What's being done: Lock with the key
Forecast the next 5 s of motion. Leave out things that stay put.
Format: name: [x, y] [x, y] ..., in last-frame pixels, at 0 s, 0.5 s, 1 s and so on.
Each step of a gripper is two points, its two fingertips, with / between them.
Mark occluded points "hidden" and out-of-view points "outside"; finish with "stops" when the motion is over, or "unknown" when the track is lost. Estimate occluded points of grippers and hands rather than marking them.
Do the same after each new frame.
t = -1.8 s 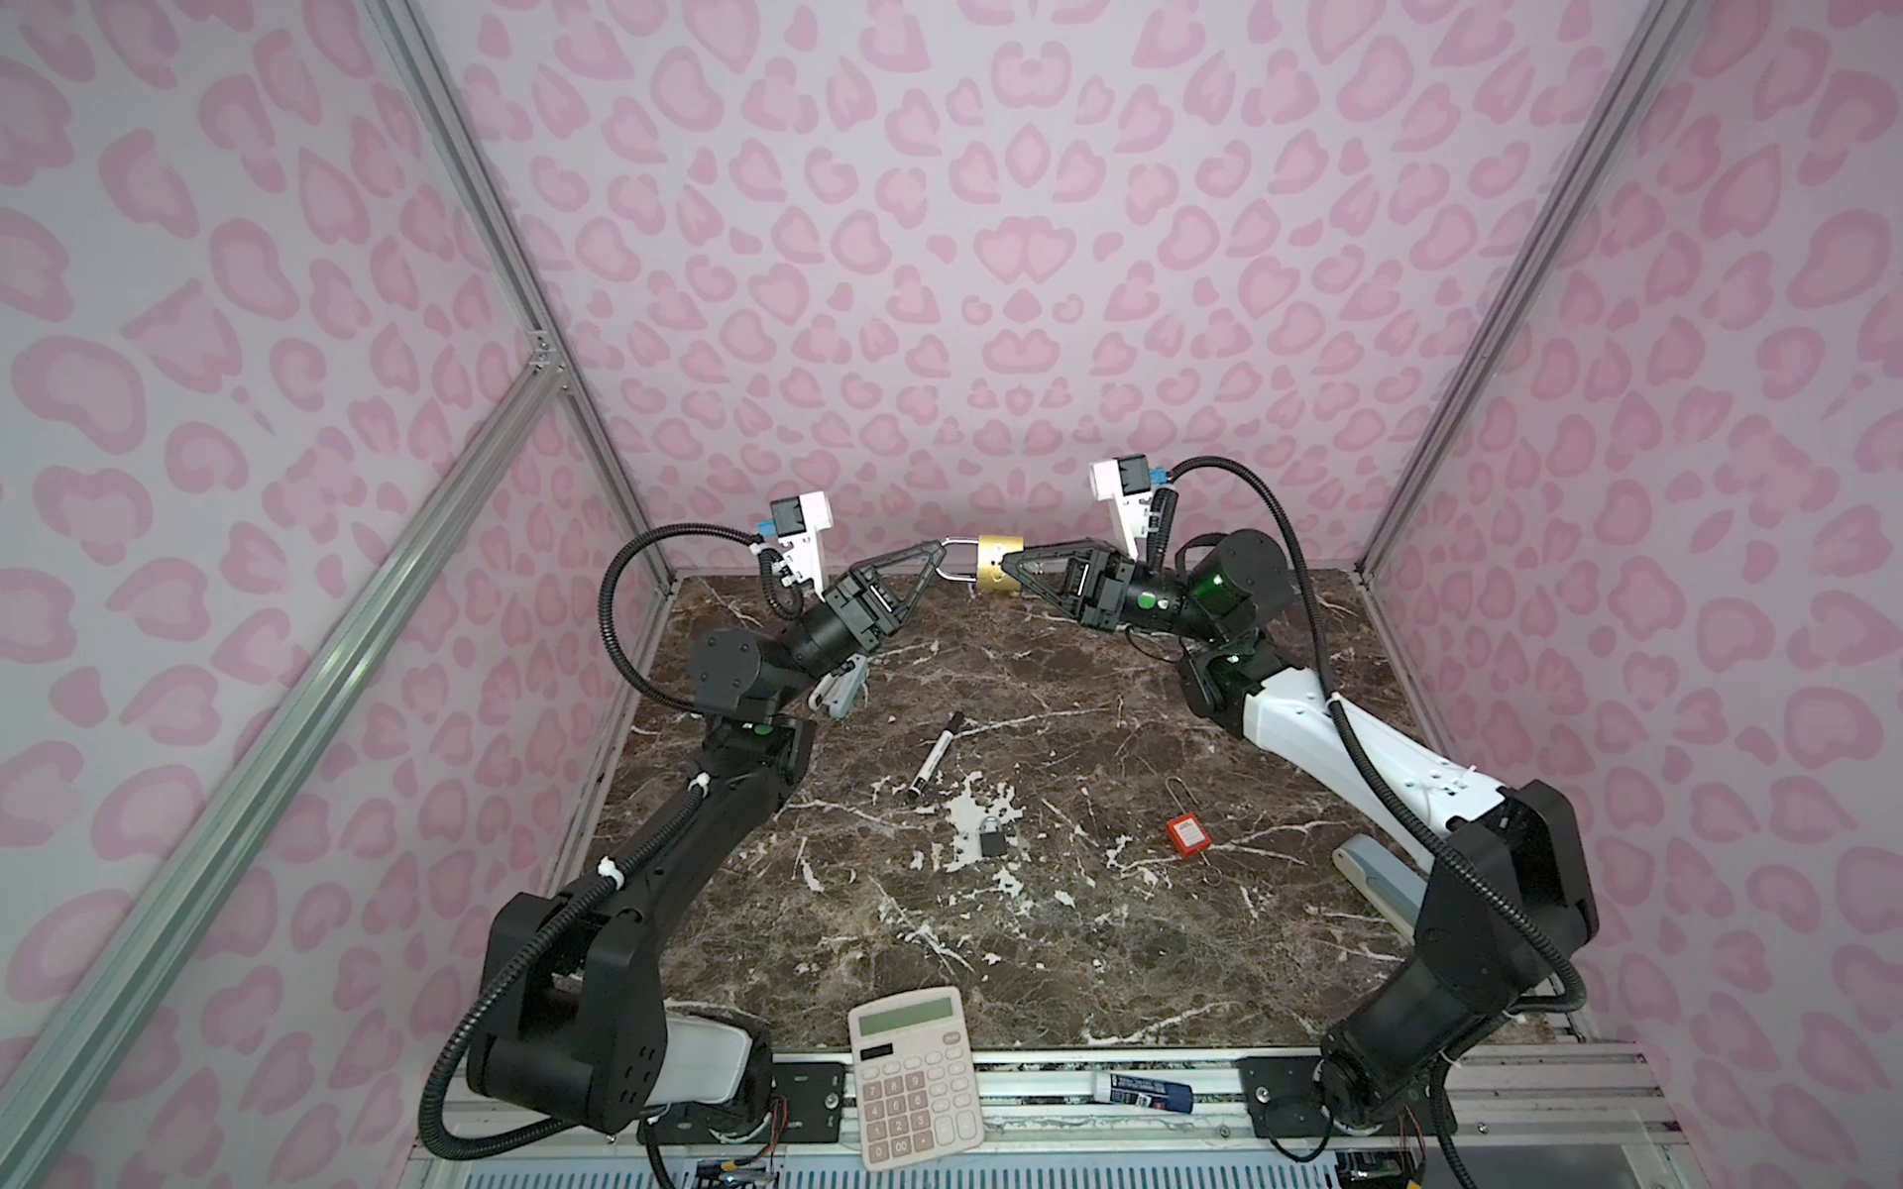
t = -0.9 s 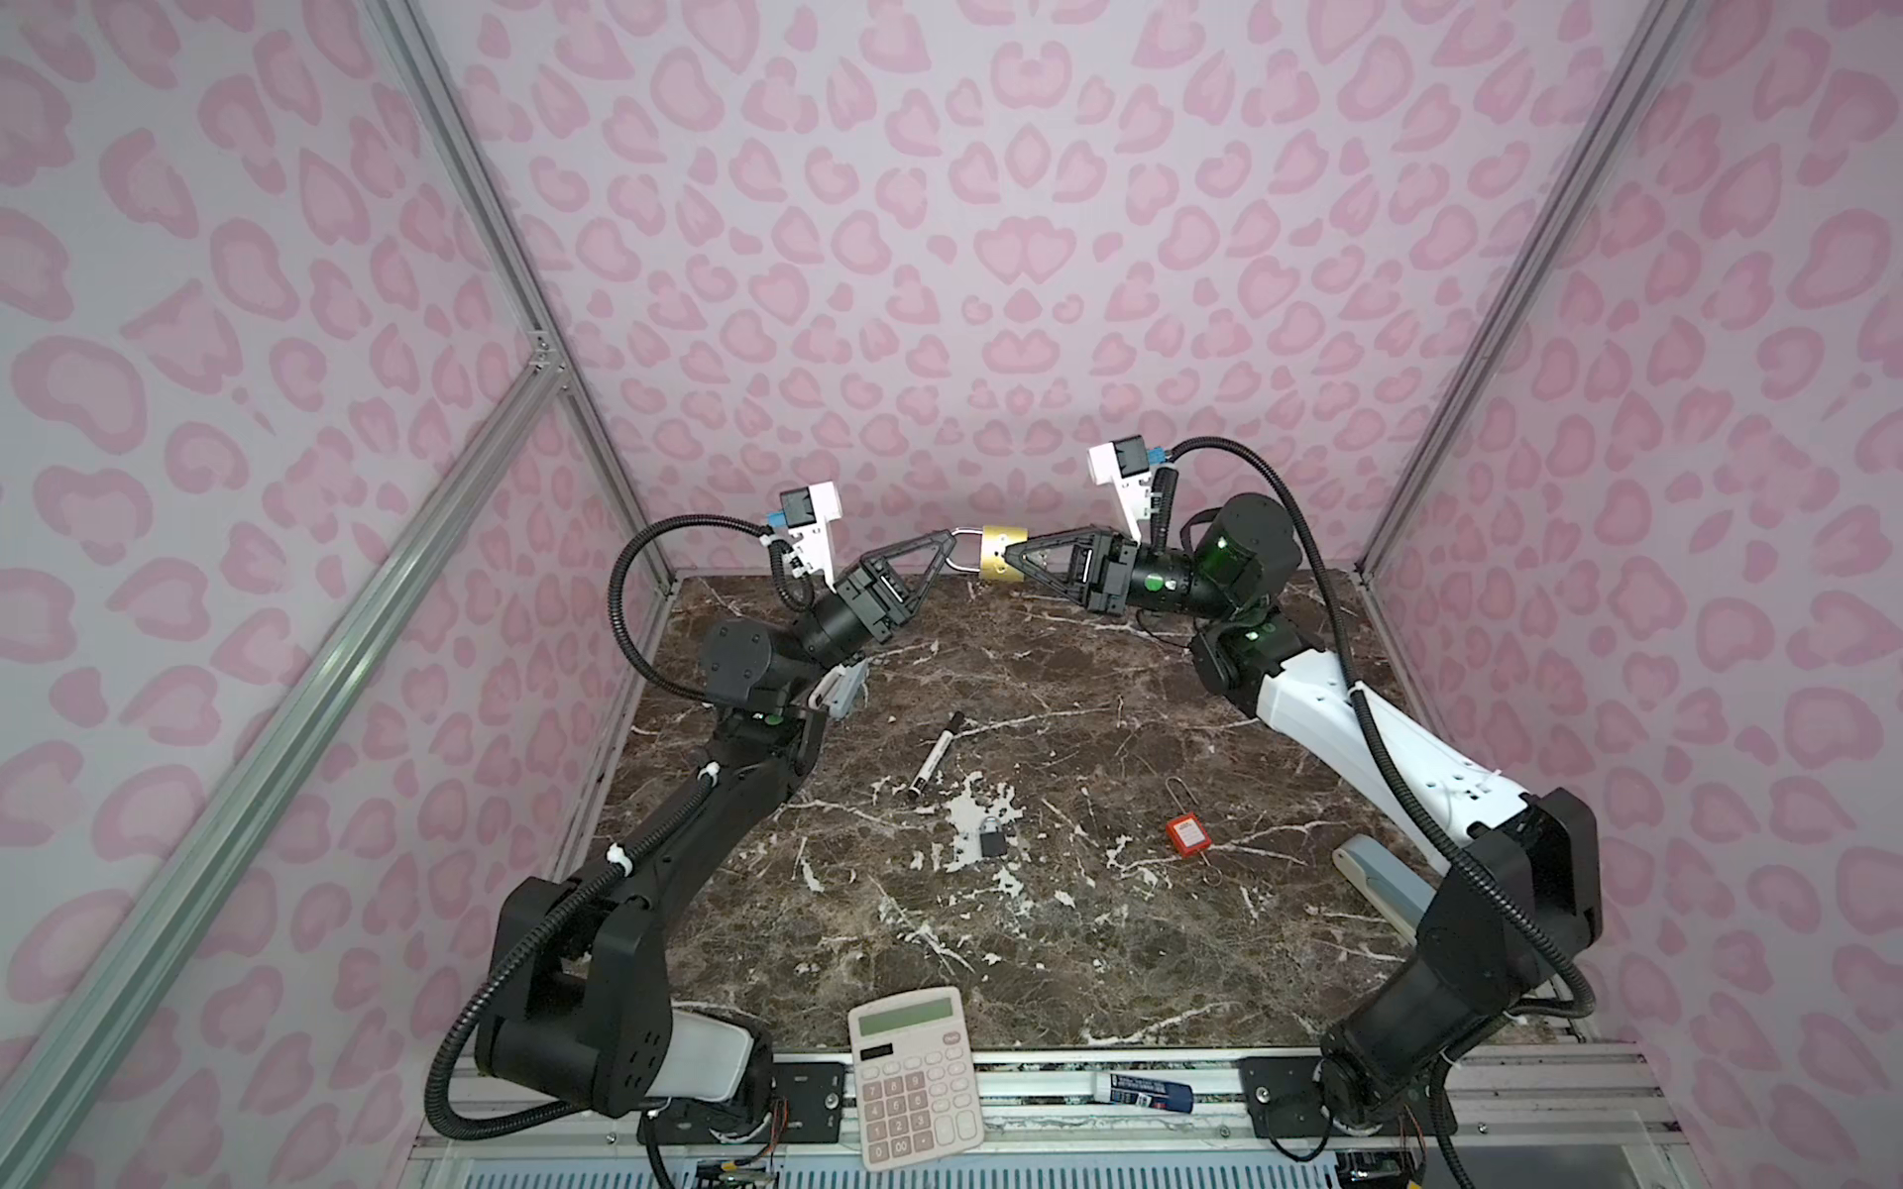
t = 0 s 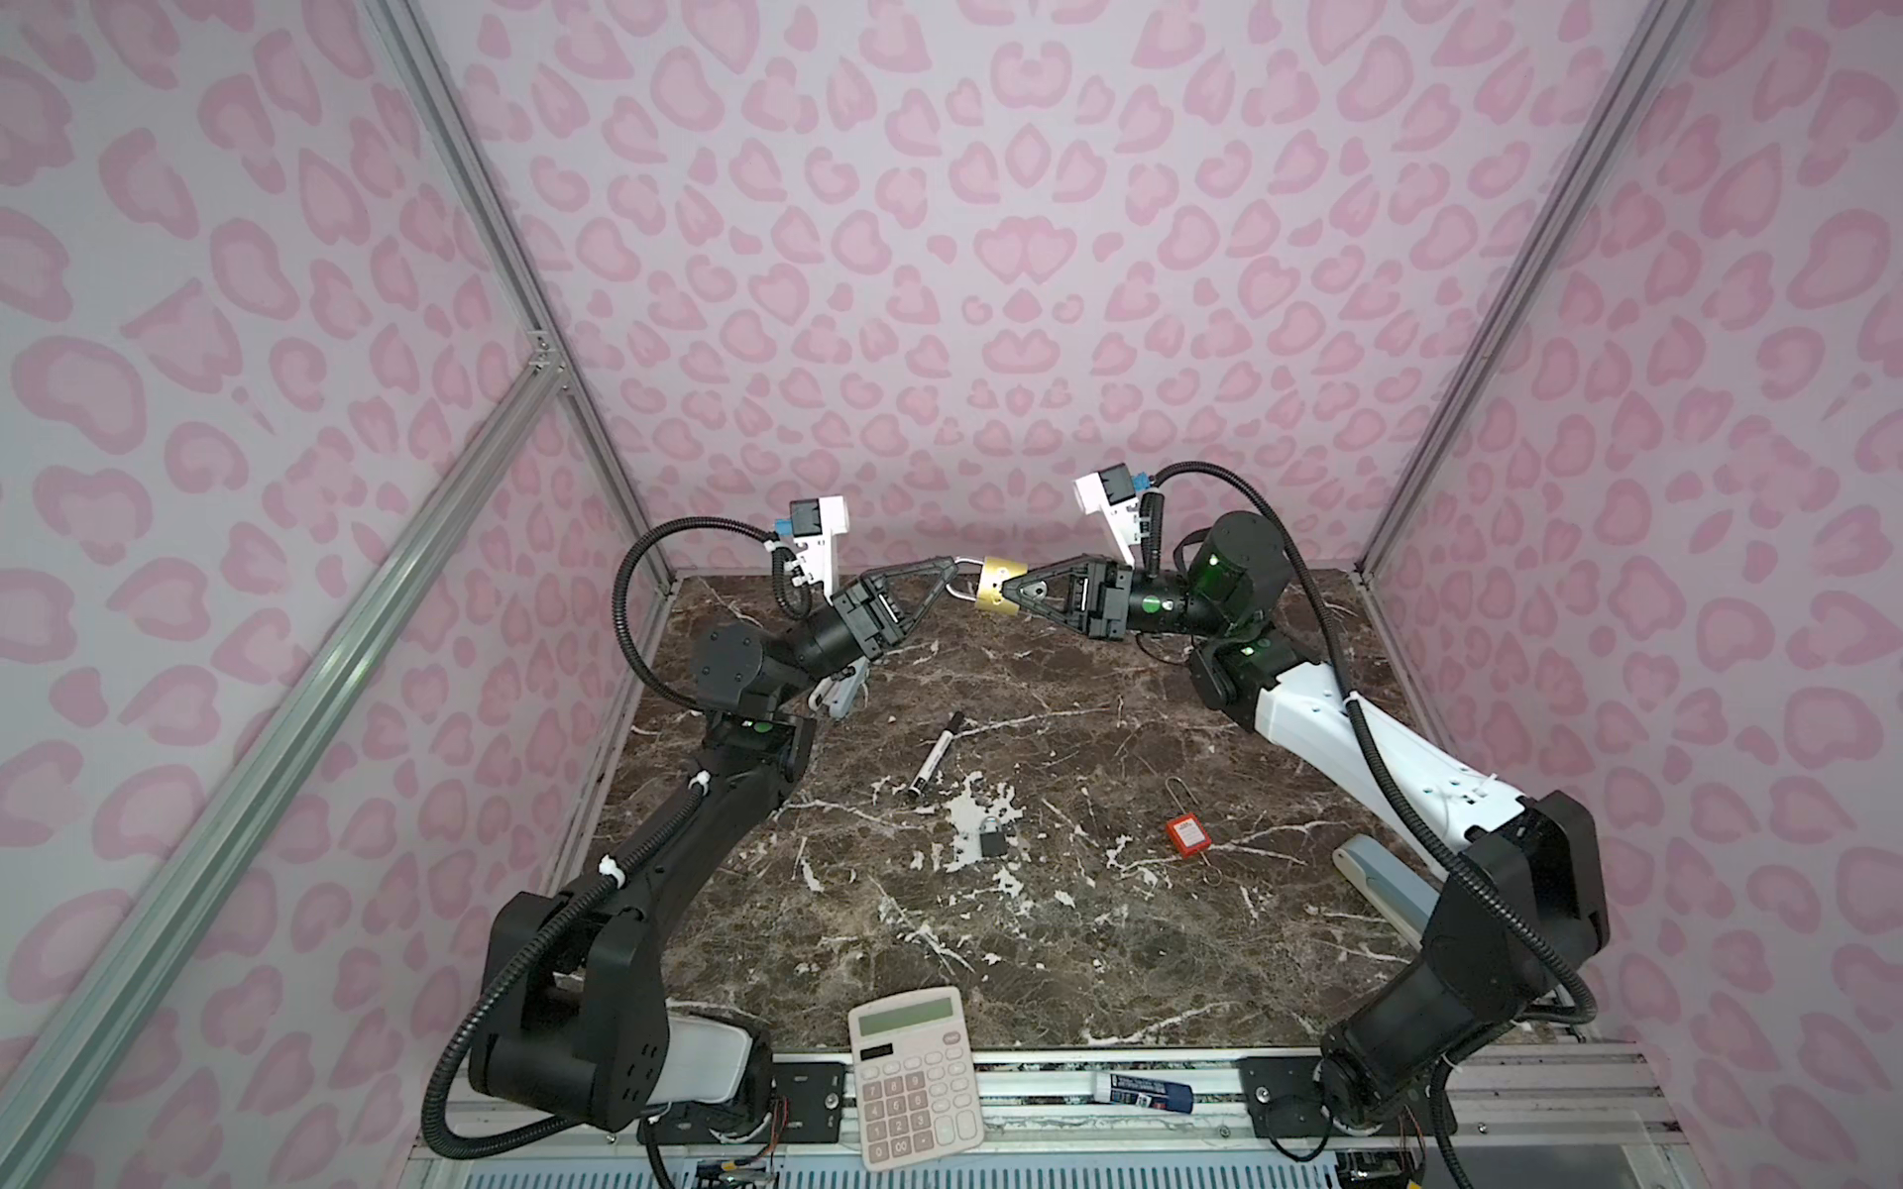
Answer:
brass padlock: [990, 583] [990, 586] [987, 586] [987, 589] [987, 592] [984, 594] [984, 596] [994, 643] [1015, 734] [1038, 792] [1056, 812]
small silver key: hidden [1035, 600] [1035, 604] [1034, 606] [1032, 607] [1033, 609] [1053, 613] [1098, 624] [1134, 638] [1139, 651] [1138, 661]
robot's left gripper: [955, 565]/[955, 565] [953, 563]/[953, 563] [951, 562]/[951, 562] [950, 568]/[950, 568] [950, 568]/[950, 568] [950, 568]/[950, 569] [945, 566]/[945, 567] [957, 609]/[957, 609] [1002, 711]/[1004, 711] [1046, 762]/[1048, 763] [1056, 785]/[1058, 786]
robot's right gripper: [1003, 589]/[1002, 587] [1021, 601]/[1017, 597] [1037, 590]/[1034, 586] [1039, 583]/[1037, 581] [1028, 593]/[1027, 592] [1031, 596]/[1031, 596] [1061, 606]/[1061, 606] [1111, 618]/[1112, 618] [1135, 646]/[1135, 646] [1143, 656]/[1144, 656] [1140, 663]/[1141, 663]

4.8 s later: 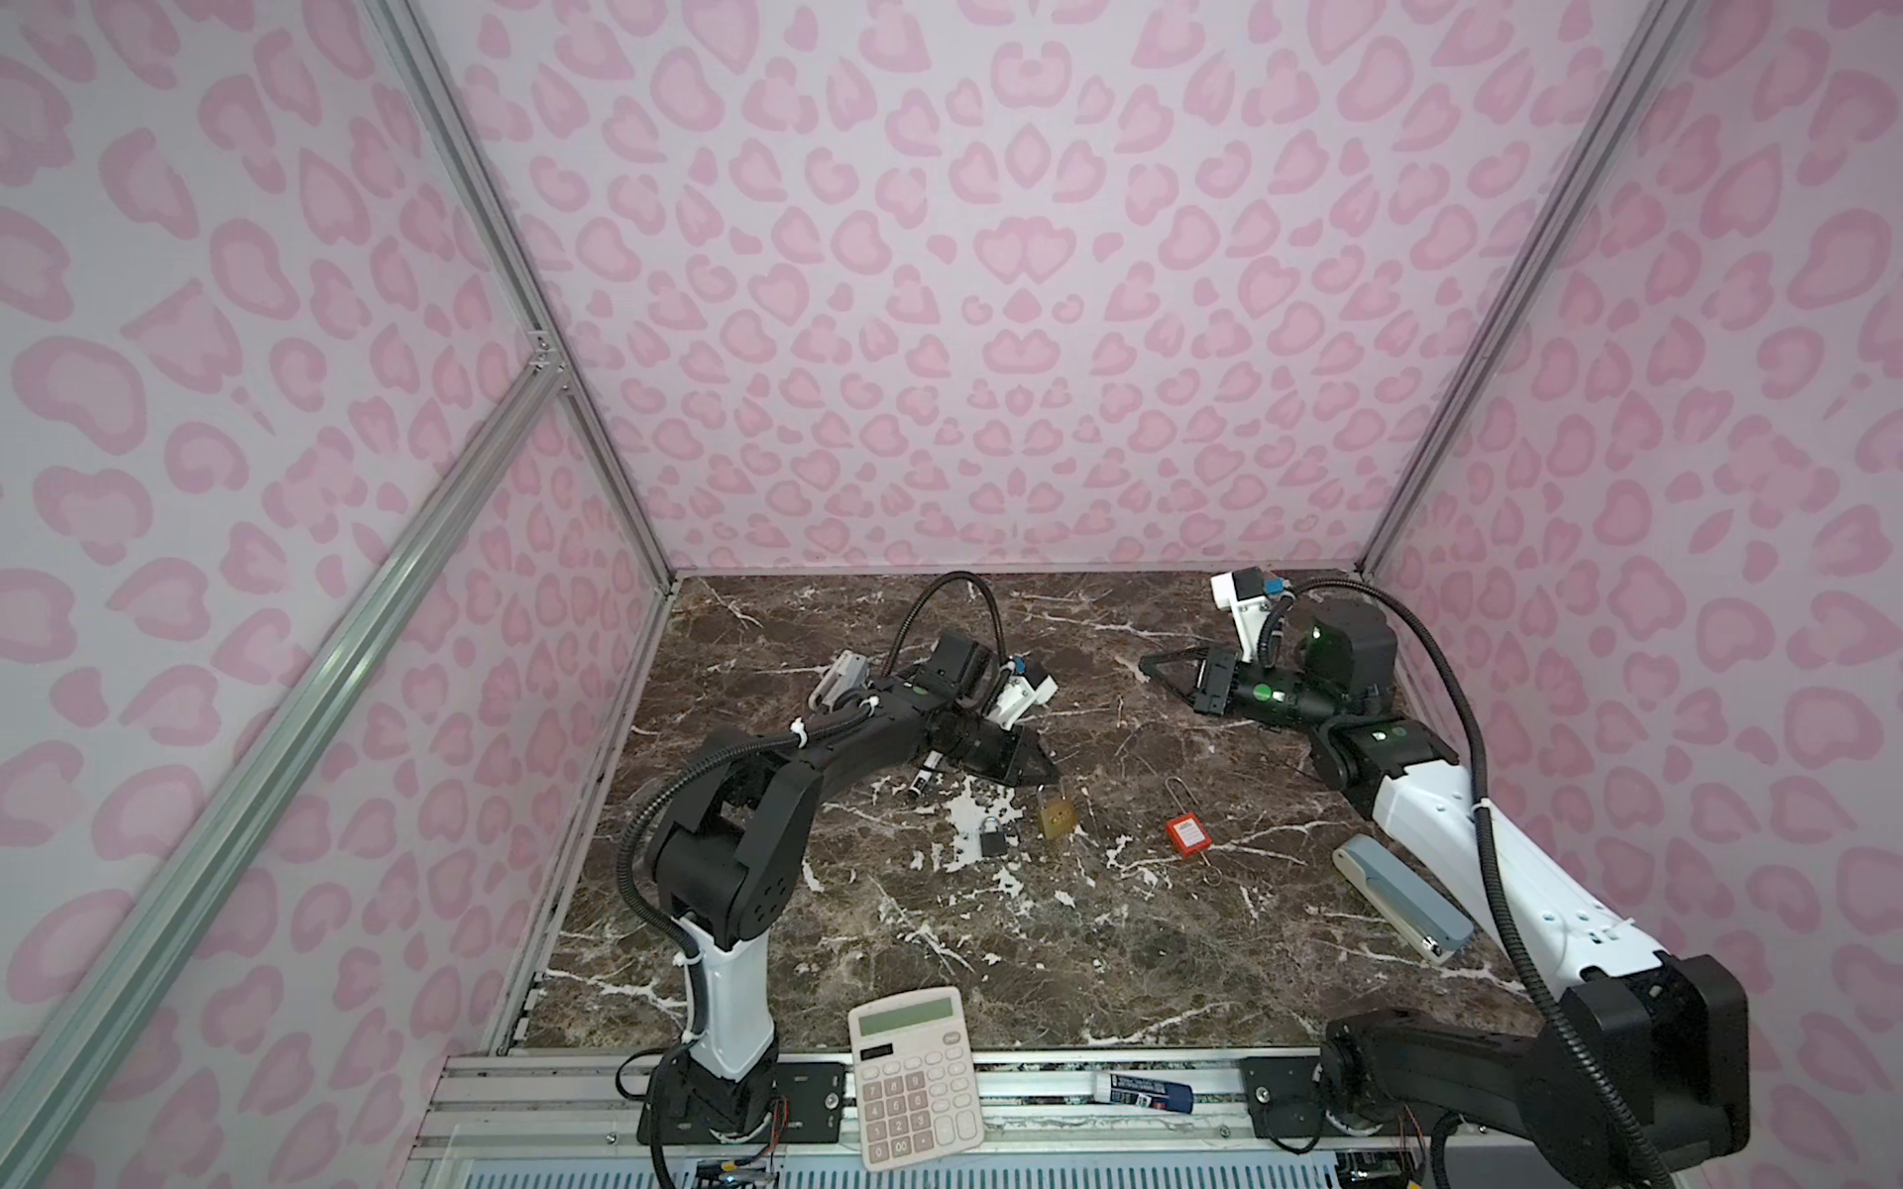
small silver key: [1139, 660] [1136, 663] [1136, 663] [1136, 666] [1136, 671] [1139, 684] [1148, 731] [1130, 811] [1101, 814] stops
robot's left gripper: [1056, 777]/[1057, 777] [1058, 786]/[1059, 787] [1057, 787]/[1059, 787] [1053, 787]/[1056, 788] [1050, 781]/[1059, 783] [1053, 782]/[1061, 783] [1056, 773]/[1064, 775] [1038, 706]/[1049, 708] [1015, 724]/[1028, 726] stops
robot's right gripper: [1142, 662]/[1142, 662] [1138, 665]/[1139, 665] [1138, 666]/[1138, 666] [1138, 671]/[1139, 671] [1139, 676]/[1140, 676] [1141, 687]/[1142, 687] [1151, 731]/[1152, 731] [1134, 814]/[1135, 815] [1103, 820]/[1105, 821] stops

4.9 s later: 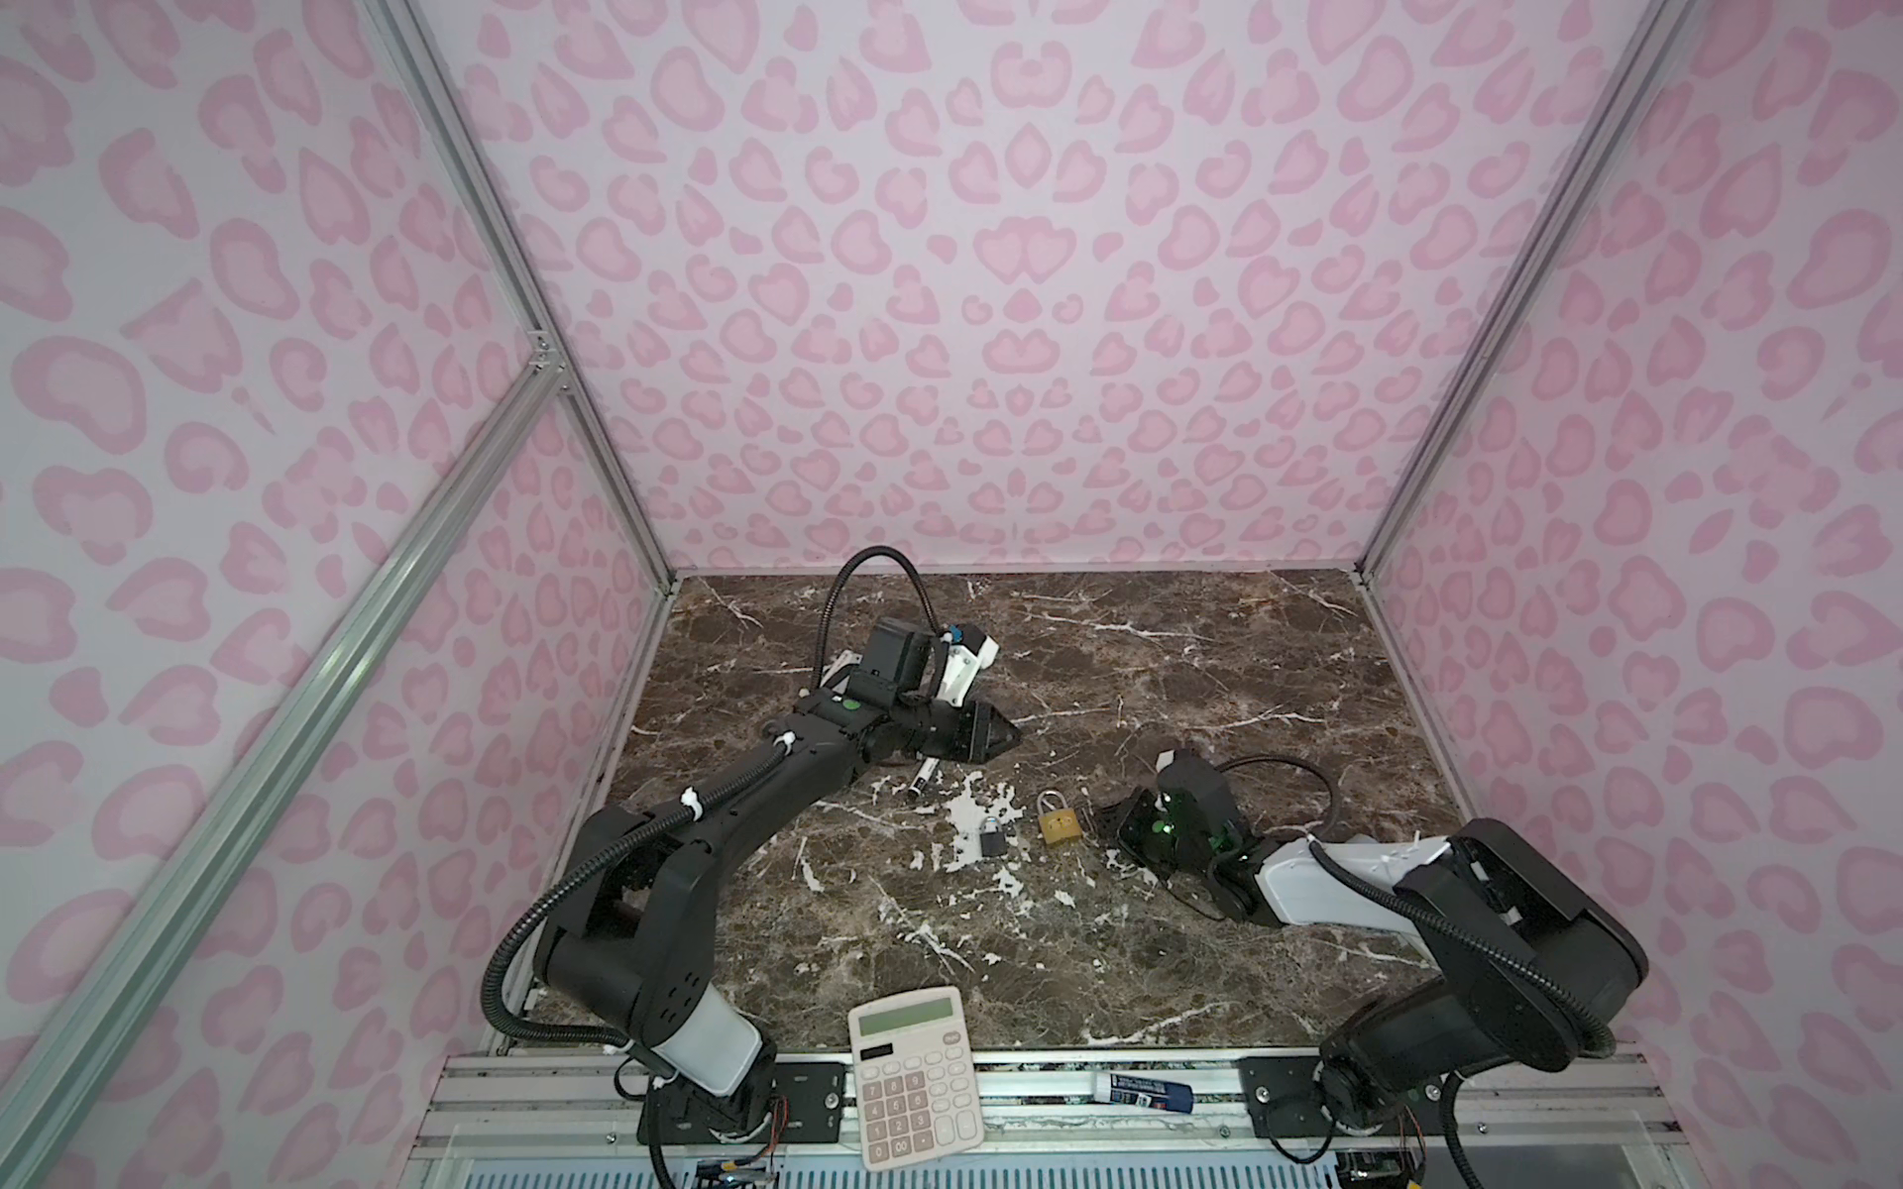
red padlock: hidden [1180, 826] [1180, 826] hidden hidden hidden [1115, 782] [1074, 759] [1049, 760] [1044, 744] [1044, 732]
robot's left gripper: [1009, 736]/[1022, 738] [1008, 733]/[1021, 735] [1018, 740]/[1031, 742] [1023, 744]/[1036, 746] [1027, 741]/[1040, 744] [1029, 744]/[1044, 746] [1031, 745]/[1051, 747] [1032, 746]/[1054, 748] [1034, 746]/[1056, 748] [1038, 747]/[1060, 749] [1049, 746]/[1056, 747]
robot's right gripper: [1095, 816]/[1101, 821] [1100, 790]/[1115, 803] [1163, 807]/[1213, 817] [1158, 842]/[1207, 845] [1164, 848]/[1198, 848] [1165, 846]/[1190, 844] [1121, 817]/[1145, 811] [1072, 789]/[1092, 777] [1047, 797]/[1067, 782] [1047, 784]/[1068, 770] [1046, 771]/[1066, 756]

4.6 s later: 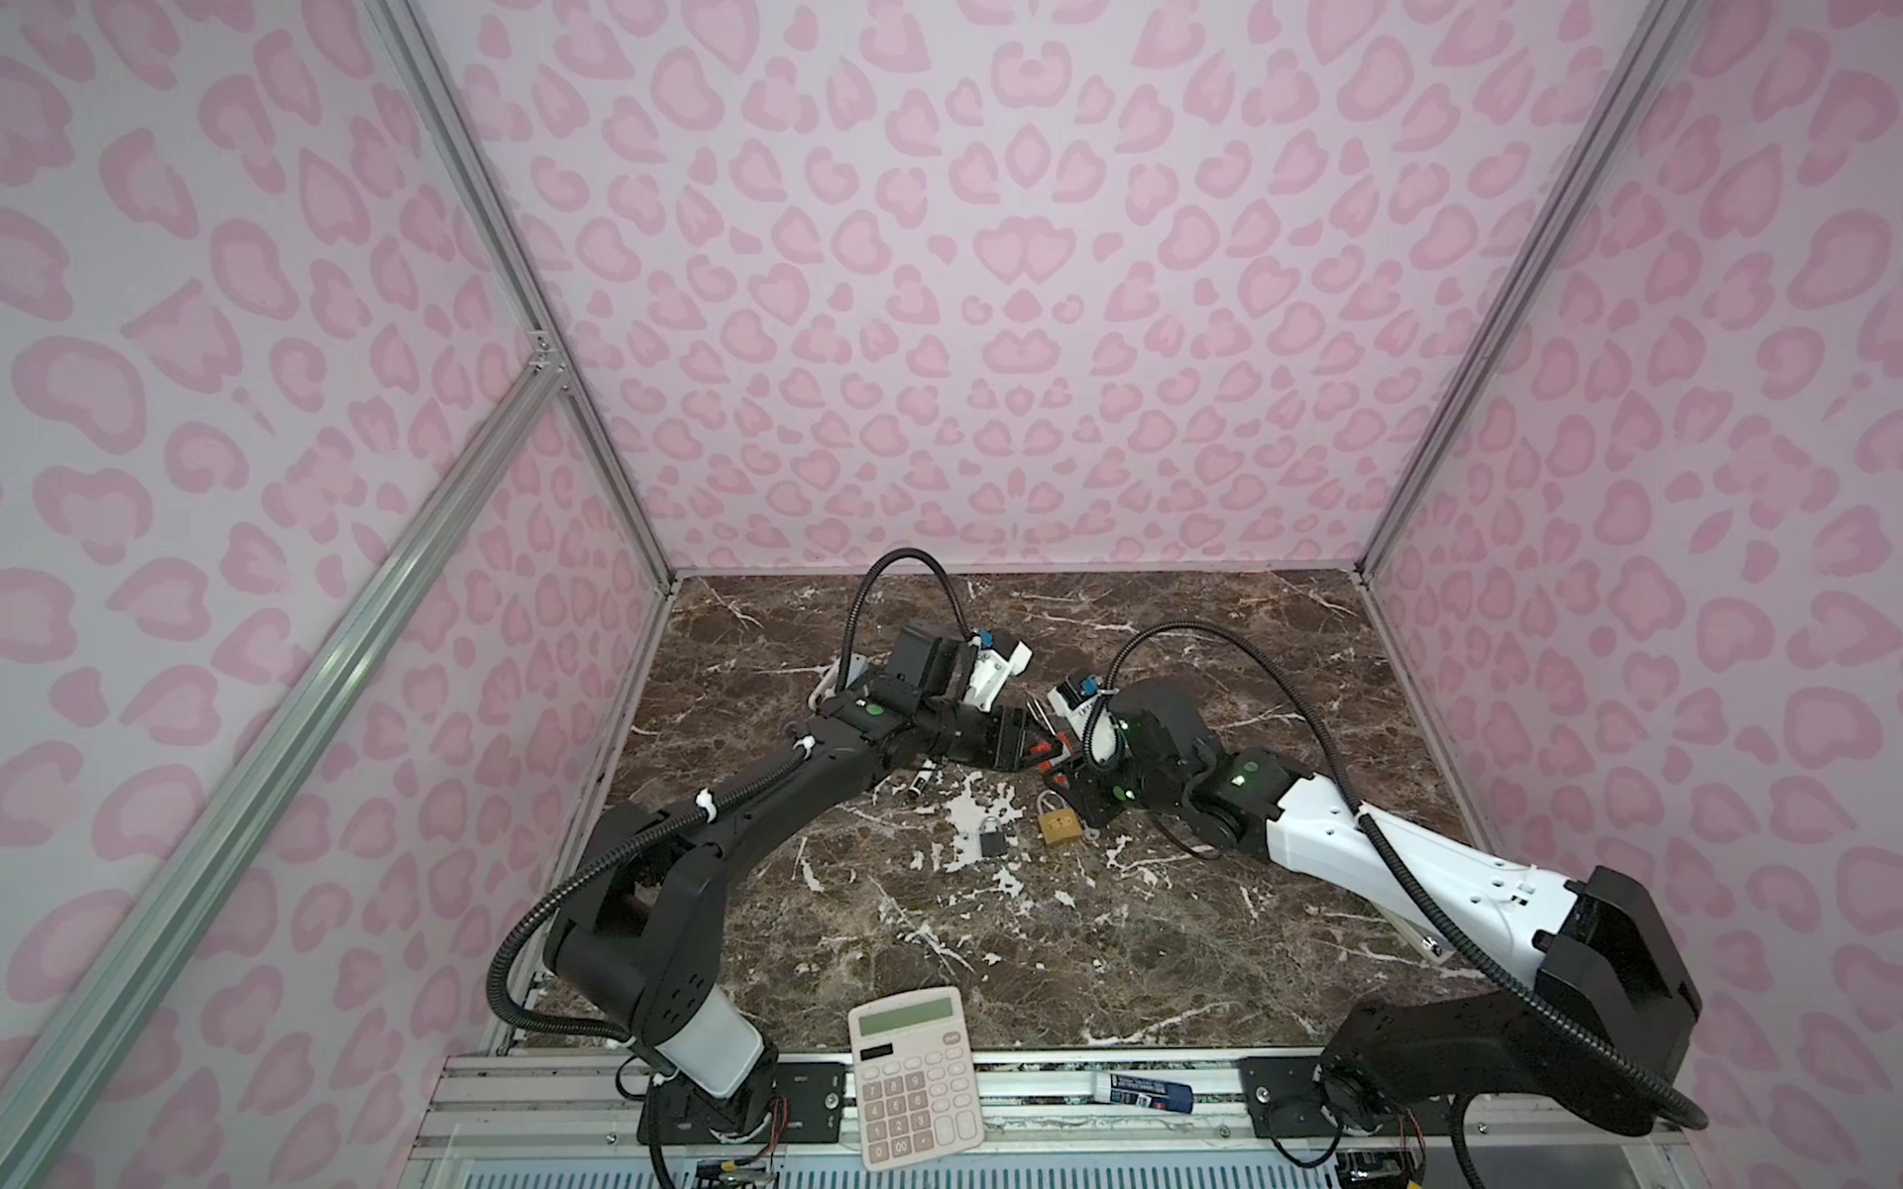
red padlock: [1044, 740] [1044, 729] [1039, 714] [1004, 653] [987, 601] [982, 594] [981, 594] [990, 597] [1020, 597] [1032, 618] [1028, 621]
silver key with ring: hidden hidden [1067, 753] [1043, 689] [1036, 635] [1032, 630] [1032, 633] [1035, 636] [1065, 633] [1079, 648] [1076, 652]
robot's left gripper: [1039, 746]/[1060, 749] [1051, 746]/[1056, 747] [1038, 717]/[1047, 718] [994, 641]/[999, 641] [987, 600]/[990, 603] [989, 599]/[991, 602] [991, 602]/[993, 605] [990, 596]/[995, 606] [970, 589]/[977, 599] [969, 575]/[975, 584] [973, 576]/[974, 577]
robot's right gripper: [1046, 777]/[1066, 764] [1045, 771]/[1066, 755] [1059, 753]/[1095, 727] [1098, 649]/[1119, 644] [1058, 611]/[1066, 601] [1022, 610]/[1024, 601] [1013, 605]/[1013, 600] [1020, 604]/[1020, 602] [1057, 603]/[1057, 600] [1065, 623]/[1065, 620] [1062, 629]/[1062, 626]

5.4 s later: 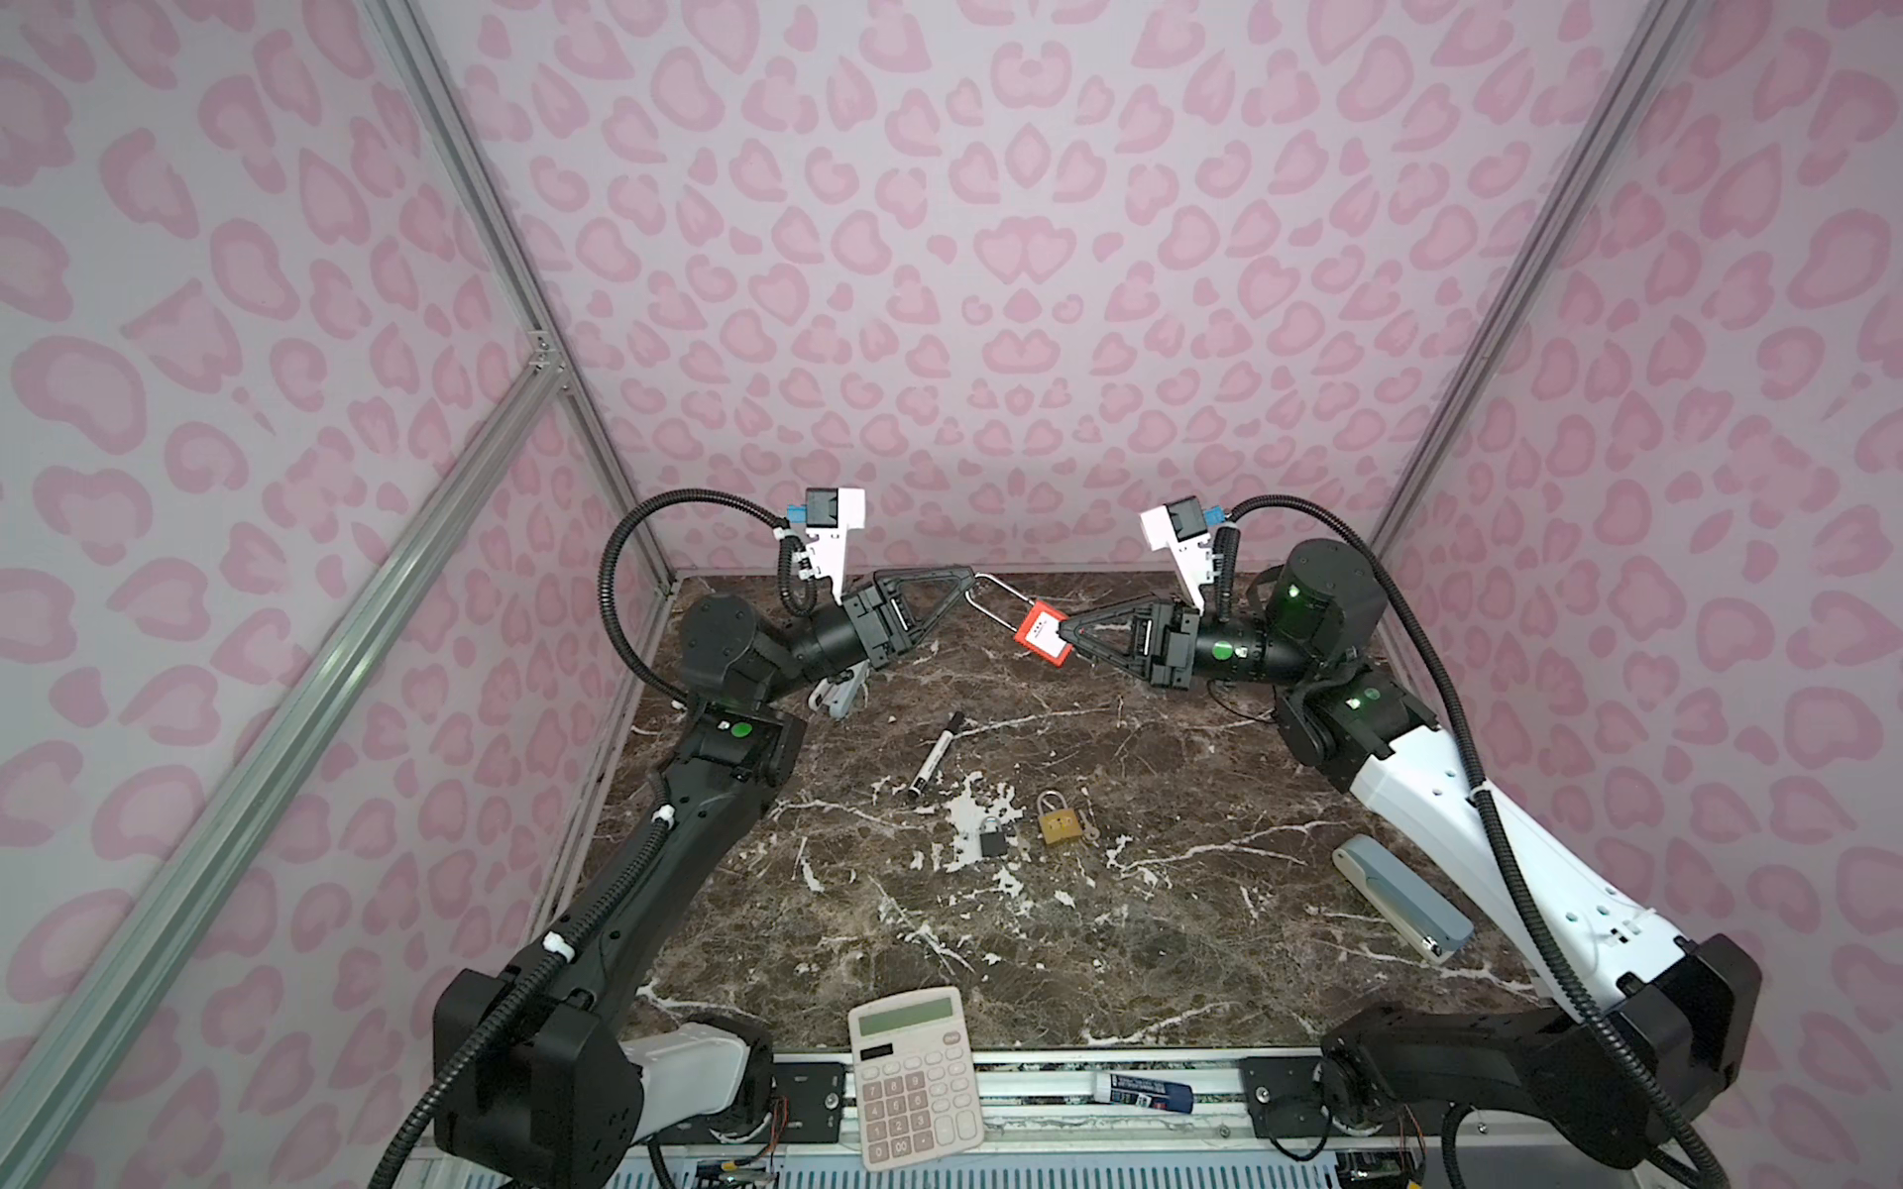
robot's left gripper: [973, 576]/[973, 576] [976, 582]/[976, 583] [984, 587]/[987, 592] [997, 592]/[1001, 601] [1012, 601]/[1016, 609] stops
robot's right gripper: [1060, 628]/[1060, 625] [1055, 623]/[1054, 621] [1048, 620]/[1047, 617] [1043, 620]/[1042, 618] [1040, 618]/[1039, 615] [1037, 616]/[1037, 614] [1039, 617]/[1038, 609] [1069, 626]/[1069, 616] [1046, 661]/[1053, 649] [1058, 695]/[1083, 676] [1110, 692]/[1138, 669]

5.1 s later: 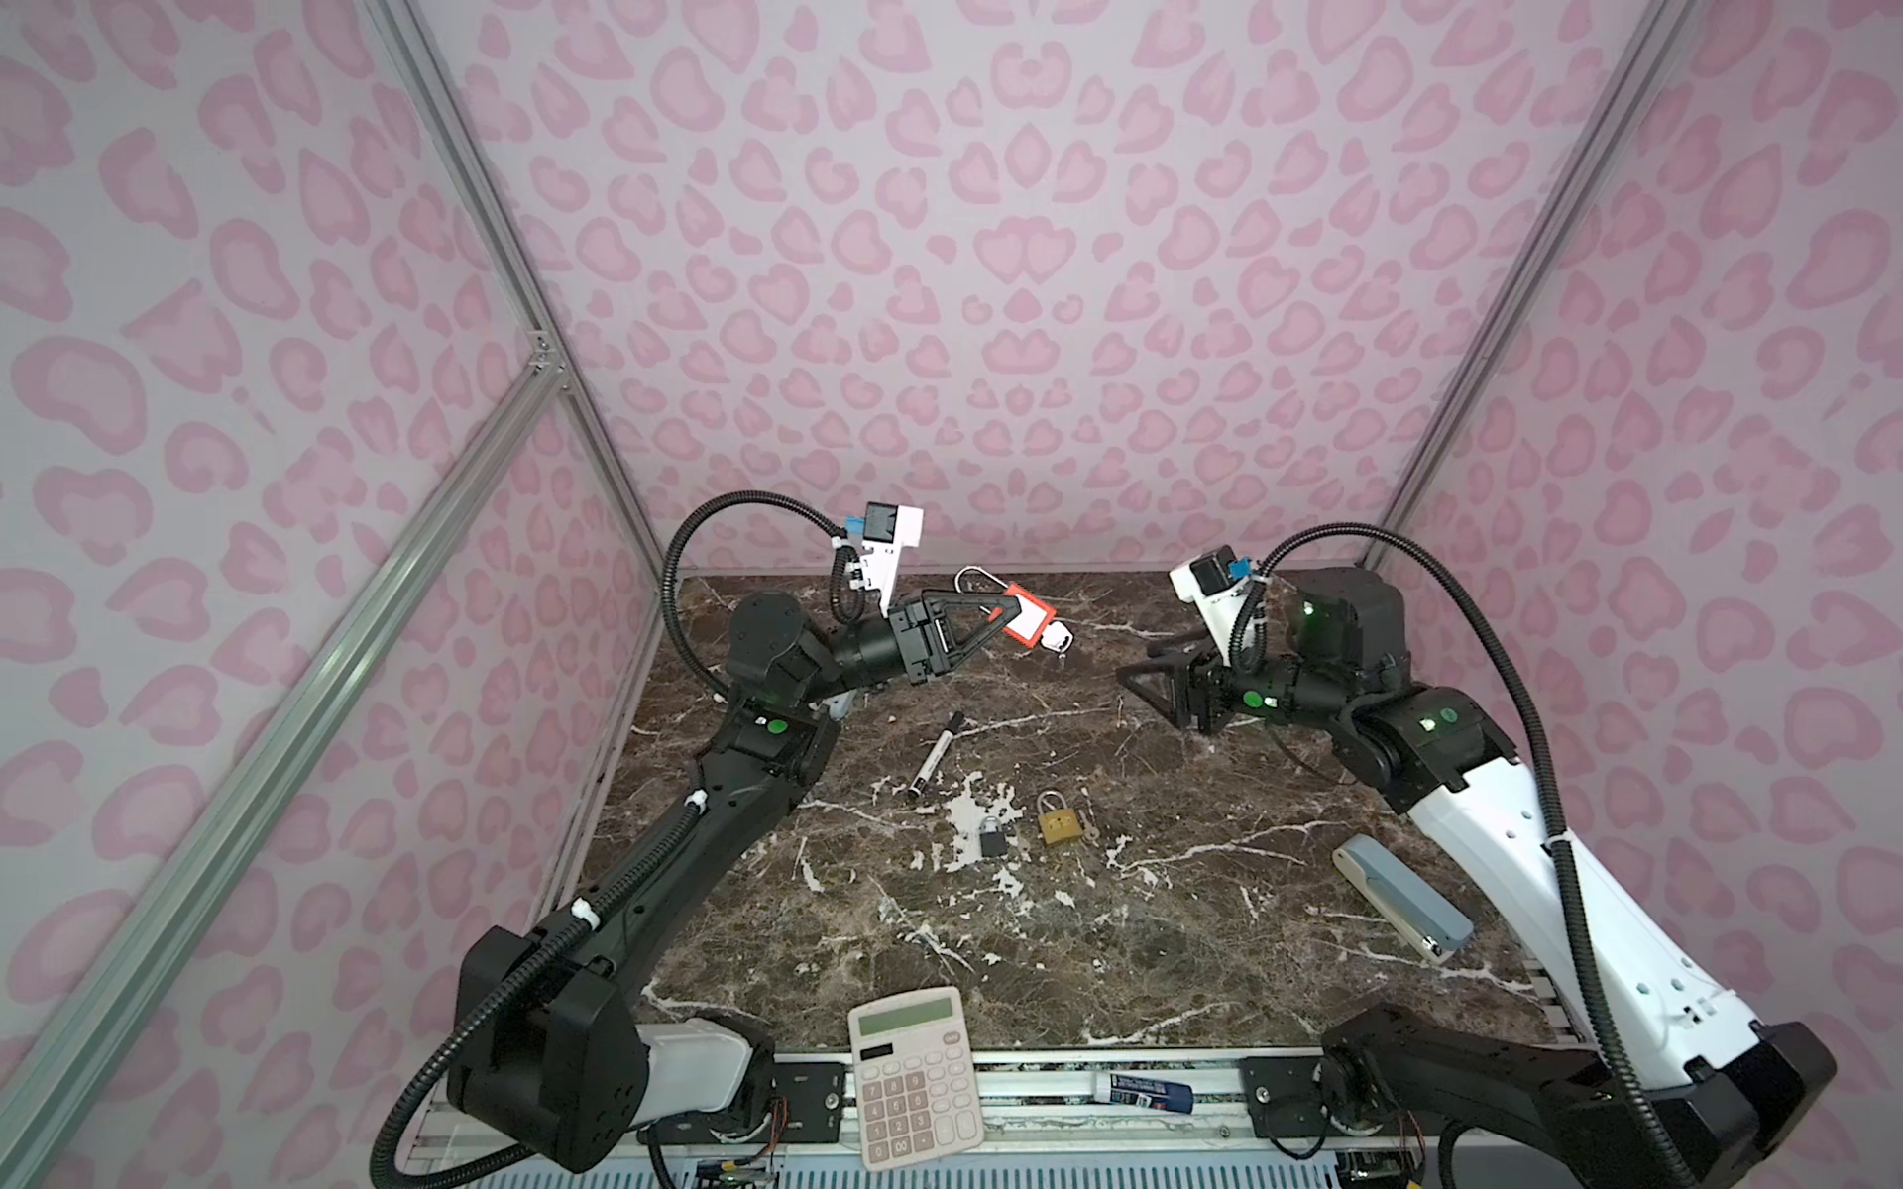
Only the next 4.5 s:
red padlock: [1011, 609] [1011, 612] [1011, 612] [1011, 613] [1013, 615] [1008, 609] [1009, 618] [1046, 700] [1095, 796] [1109, 817]
silver key with ring: [1056, 636] [1056, 639] [1056, 639] [1056, 640] [1060, 644] [1069, 649] [1093, 653] [1157, 665] [1196, 688] [1198, 707]
robot's left gripper: [1015, 602]/[1017, 605] [1015, 605]/[1017, 608] [1015, 605]/[1017, 608] [1015, 606]/[1017, 609] [1016, 607]/[1017, 610] [1009, 603]/[1010, 605] [1005, 600]/[1008, 602] [1056, 700]/[1064, 700] [1105, 797]/[1115, 798] [1119, 813]/[1128, 813]
robot's right gripper: [1116, 674]/[1144, 651] [1101, 618]/[1114, 598] [1071, 641]/[1075, 626] [1062, 646]/[1062, 641] [1067, 644]/[1067, 643] [1085, 653]/[1085, 652] [1113, 659]/[1113, 658] [1176, 669]/[1177, 669] [1208, 699]/[1209, 699] [1209, 716]/[1211, 716]

